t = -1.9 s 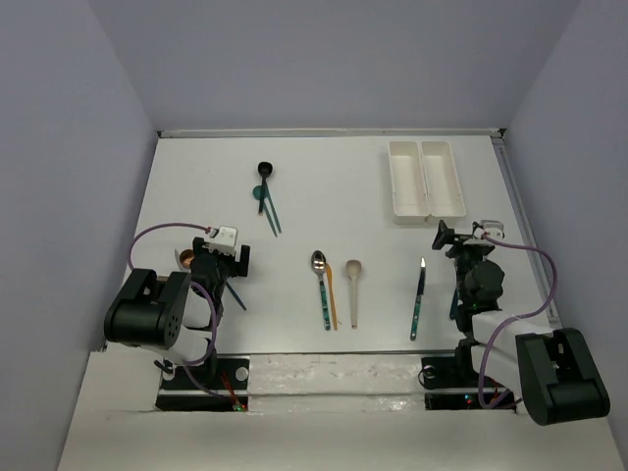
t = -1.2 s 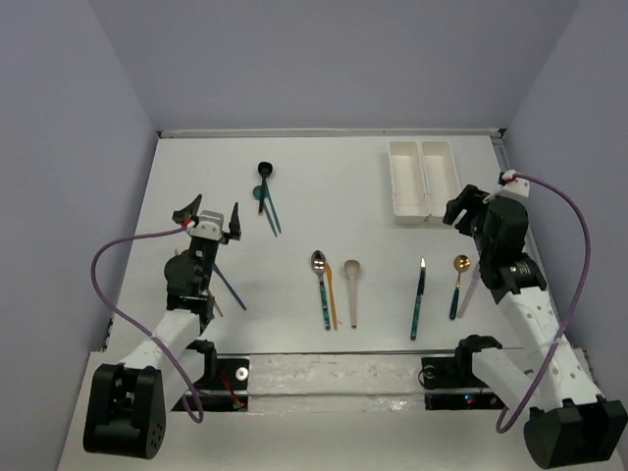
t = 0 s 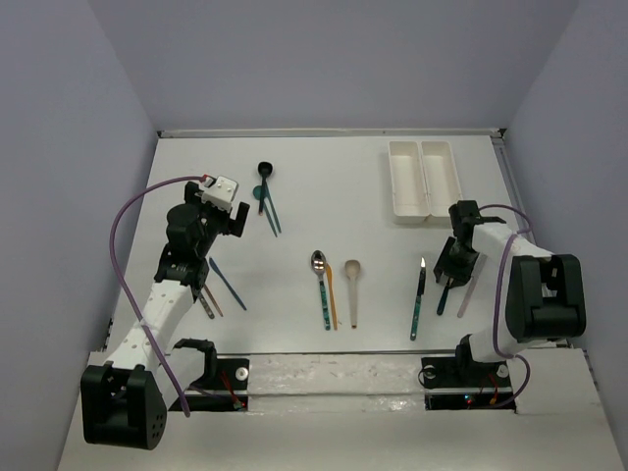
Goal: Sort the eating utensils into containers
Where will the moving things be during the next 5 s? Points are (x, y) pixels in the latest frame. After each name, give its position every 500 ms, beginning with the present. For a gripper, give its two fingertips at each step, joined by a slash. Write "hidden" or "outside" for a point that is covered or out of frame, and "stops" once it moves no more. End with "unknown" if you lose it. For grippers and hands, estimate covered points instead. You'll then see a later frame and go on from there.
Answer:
gold spoon with dark green handle: (449, 281) (446, 279) (452, 259) (460, 171) (449, 165) (440, 179) (443, 186) stops
robot's left gripper: (210, 192)/(243, 205) (208, 192)/(241, 205) (206, 192)/(239, 205) (206, 192)/(240, 205) (209, 196)/(241, 209) (210, 197)/(242, 210) (210, 197)/(242, 210) (222, 206)/(252, 220) (217, 215)/(248, 225) (210, 213)/(242, 222) (206, 214)/(238, 221)
robot's right gripper: (439, 282)/(450, 287) (441, 284)/(442, 284) (448, 270)/(449, 271) (464, 168)/(465, 168) (447, 171)/(448, 171) (441, 185)/(443, 185) (440, 183)/(460, 183) (460, 243)/(486, 262) (458, 266)/(475, 288) (464, 279)/(481, 295) (462, 278)/(463, 279)

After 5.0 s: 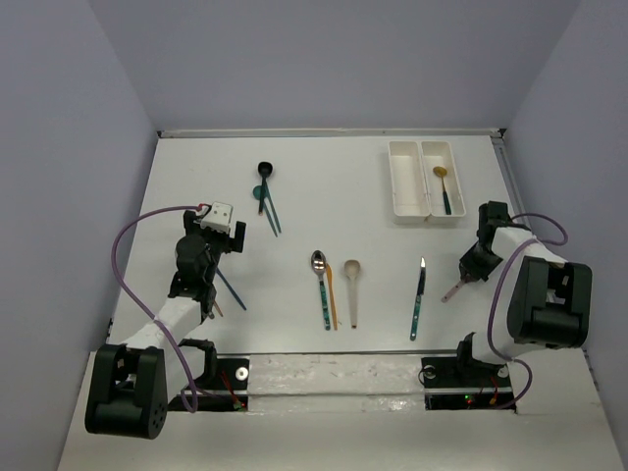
knife with pink handle: (470, 276) (479, 251) (447, 190) (412, 171) (403, 184) stops
knife with green handle: (418, 298) (418, 298) (418, 298) (418, 298) (418, 298) (418, 298) (418, 298) (418, 298) (417, 297) (406, 288) (392, 163)
robot's left gripper: (206, 214)/(238, 221) (205, 214)/(238, 221) (206, 213)/(238, 222) (209, 218)/(241, 228) (209, 219)/(241, 229) (210, 219)/(241, 229) (210, 217)/(242, 227) (210, 218)/(242, 228) (210, 218)/(242, 228) (210, 218)/(242, 228) (217, 206)/(247, 219)
robot's right gripper: (462, 278)/(463, 279) (469, 268)/(470, 270) (457, 181)/(459, 182) (408, 169)/(410, 169) (403, 186)/(406, 186) (405, 176)/(420, 177) (414, 271)/(431, 275) (407, 297)/(423, 302) (410, 312)/(413, 313) (404, 307)/(405, 307) (392, 186)/(393, 186)

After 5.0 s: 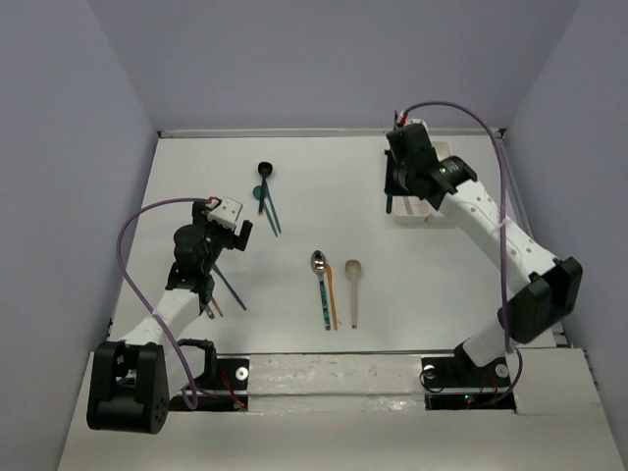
knife with green handle: (392, 163) (402, 166) (401, 177) (396, 184) stops
black spoon: (263, 184) (263, 184) (263, 184) (263, 184) (263, 184) (262, 183) (261, 182) (260, 167) (263, 147) stops
robot's left gripper: (217, 205)/(247, 219) (229, 176)/(254, 188) (242, 169)/(263, 178) (255, 166)/(272, 173) (258, 179)/(270, 183) (263, 178)/(266, 179) (264, 178)/(267, 178) (261, 165)/(265, 166) (263, 142)/(267, 142) (262, 135)/(265, 135) (263, 142)/(267, 142)
robot's right gripper: (392, 186)/(393, 186) (414, 167)/(415, 167) (403, 191)/(408, 190) (404, 185)/(417, 184) (406, 190)/(420, 189) (408, 197)/(422, 195) (412, 192)/(425, 191) (413, 182)/(427, 182) (370, 158)/(384, 156) (278, 168)/(291, 165) (257, 169)/(267, 167)

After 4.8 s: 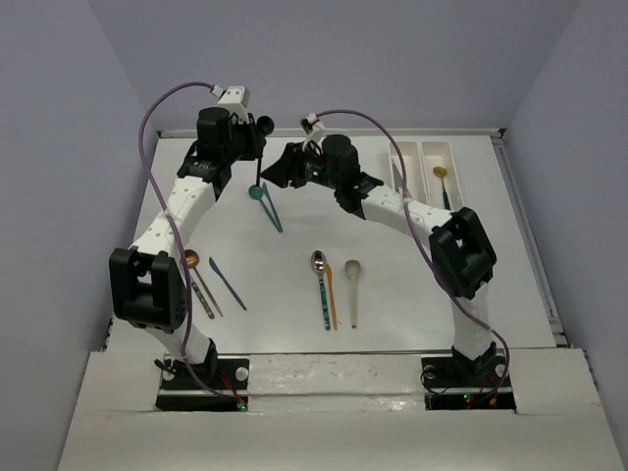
black spoon: (262, 144) (271, 151) (280, 159) (418, 137) (444, 177) (446, 177) (439, 181) (433, 184) stops
robot's left gripper: (263, 140)/(266, 140) (264, 144)/(267, 144) (251, 146)/(280, 147) (243, 147)/(273, 151) (239, 165)/(267, 169) (239, 164)/(267, 167) (238, 165)/(266, 168) (238, 165)/(265, 168) (227, 165)/(255, 168) (161, 193)/(195, 195) (161, 222)/(195, 225)
robot's right gripper: (262, 172)/(272, 170) (256, 170)/(259, 169) (262, 176)/(262, 176) (427, 154)/(427, 154) (442, 191)/(442, 191) (441, 191)/(441, 191) (433, 196)/(434, 197) (432, 197)/(436, 198) (449, 157)/(461, 161) (347, 264)/(365, 261) (340, 293)/(358, 291)

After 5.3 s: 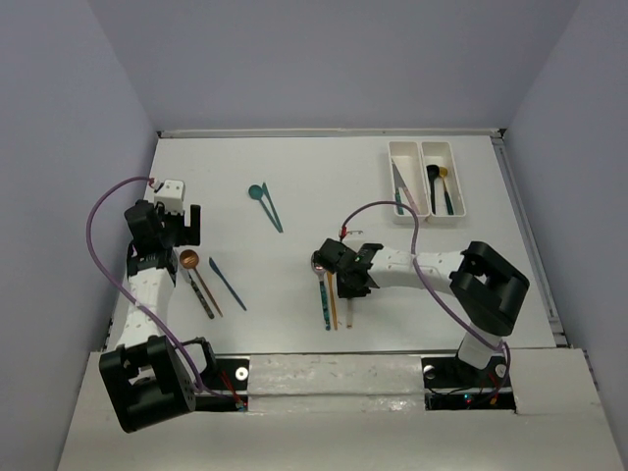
beige spoon: (350, 288) (361, 268) (457, 149) (442, 168) (442, 179) (441, 182) hidden hidden (441, 184) stops
robot's left gripper: (160, 220)/(194, 224) (162, 224)/(195, 228) (162, 224)/(196, 228) (162, 224)/(196, 228) (162, 224)/(196, 229) (162, 223)/(196, 228) (155, 225)/(190, 229) (152, 232)/(187, 237) stops
robot's right gripper: (347, 292)/(352, 292) (353, 273)/(356, 273) (462, 146)/(465, 147) (442, 169)/(445, 169) (440, 186)/(446, 185) (448, 163)/(456, 164) (319, 266)/(329, 263) (316, 293)/(325, 291) (313, 293)/(322, 291) (321, 296)/(329, 294) (319, 295)/(327, 293)

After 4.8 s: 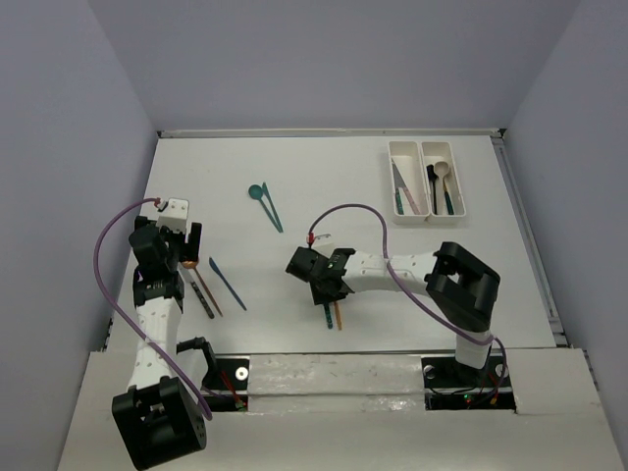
silver spoon with green handle: (322, 285) (318, 284) (317, 242) (453, 140) (449, 162) (446, 181) stops
orange plastic knife: (335, 295) (335, 295) (335, 295) (335, 295) (335, 295) (335, 295) (335, 295) (335, 295) (334, 295) (350, 243) (374, 187)
robot's left gripper: (152, 233)/(187, 237) (152, 232)/(187, 237) (152, 232)/(187, 237) (164, 221)/(198, 228) stops
robot's right gripper: (323, 297)/(332, 295) (319, 293)/(321, 292) (314, 245)/(316, 245) (450, 152)/(452, 152) (446, 178)/(448, 178) (443, 174)/(455, 174) (335, 234)/(358, 228) (323, 298)/(339, 294) (334, 297)/(334, 297) (343, 275)/(343, 275) (378, 185)/(378, 185)

